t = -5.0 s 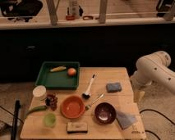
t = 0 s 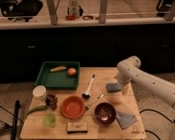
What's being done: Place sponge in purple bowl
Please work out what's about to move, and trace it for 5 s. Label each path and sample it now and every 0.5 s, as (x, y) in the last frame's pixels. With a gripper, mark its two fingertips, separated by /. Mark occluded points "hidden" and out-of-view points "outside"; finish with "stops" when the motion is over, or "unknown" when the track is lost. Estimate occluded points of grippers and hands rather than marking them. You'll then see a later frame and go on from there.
robot's right gripper: (124, 94)/(116, 80) (124, 94)/(115, 80) (123, 95)/(115, 81) (123, 95)/(115, 81) (123, 95)/(115, 82) (123, 95)/(115, 82) (124, 95)/(115, 82) (124, 96)/(116, 82) (123, 96)/(115, 83) (121, 94)/(113, 82) (117, 90)/(114, 85)

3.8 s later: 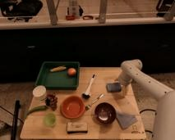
blue sponge: (114, 87) (114, 87) (114, 88) (113, 88) (113, 89) (113, 91) (113, 92) (113, 93) (113, 94) (112, 95) (112, 96)
robot's right gripper: (124, 96)/(116, 83) (122, 95)/(114, 82) (118, 92)/(113, 84) (116, 88)/(115, 87) (114, 86)/(114, 85) (114, 84)/(113, 83) (114, 84)/(113, 83) (115, 85)/(114, 84) (116, 86)/(115, 85) (117, 88)/(116, 87) (117, 90)/(117, 89)

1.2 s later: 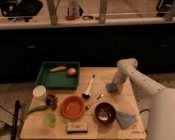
blue sponge: (113, 88) (113, 89) (113, 90) (113, 91) (113, 92) (113, 93) (112, 94) (112, 95) (112, 96) (112, 98) (112, 99)
robot's right gripper: (117, 90)/(114, 85) (116, 87)/(115, 87) (114, 85)/(114, 84) (114, 84)/(113, 83) (115, 85)/(115, 84) (116, 86)/(115, 85) (117, 87)/(116, 86) (117, 89)/(116, 88) (118, 91)/(117, 91) (117, 94)/(117, 93) (115, 97)/(114, 96)

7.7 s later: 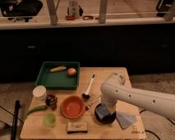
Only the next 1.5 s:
robot's right gripper: (108, 110)/(104, 106) (108, 110)/(104, 106) (109, 111)/(103, 105) (114, 116)/(100, 101)

